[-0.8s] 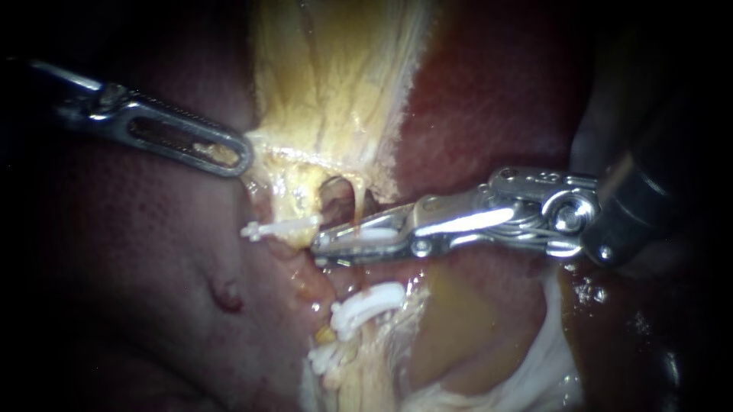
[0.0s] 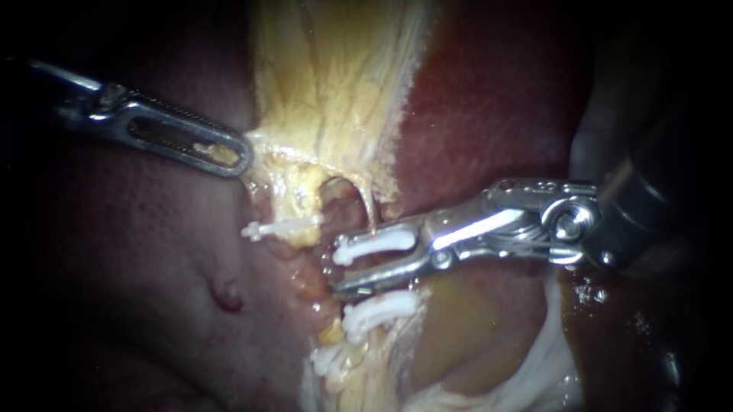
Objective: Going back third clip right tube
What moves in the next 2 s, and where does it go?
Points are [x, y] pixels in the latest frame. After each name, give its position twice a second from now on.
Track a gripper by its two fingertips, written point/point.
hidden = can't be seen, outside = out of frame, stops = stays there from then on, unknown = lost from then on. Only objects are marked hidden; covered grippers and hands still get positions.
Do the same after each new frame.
white surgical clip: [374, 245] [366, 233] [361, 225] [367, 224] [377, 224]
left gripper: [251, 154]/[249, 164] [251, 154]/[249, 164] [250, 154]/[248, 164] [259, 157]/[257, 167] [274, 161]/[270, 172]
right gripper: [337, 241]/[331, 292] [356, 218]/[348, 277] [393, 200]/[388, 267] [437, 195]/[436, 268] [446, 196]/[443, 270]

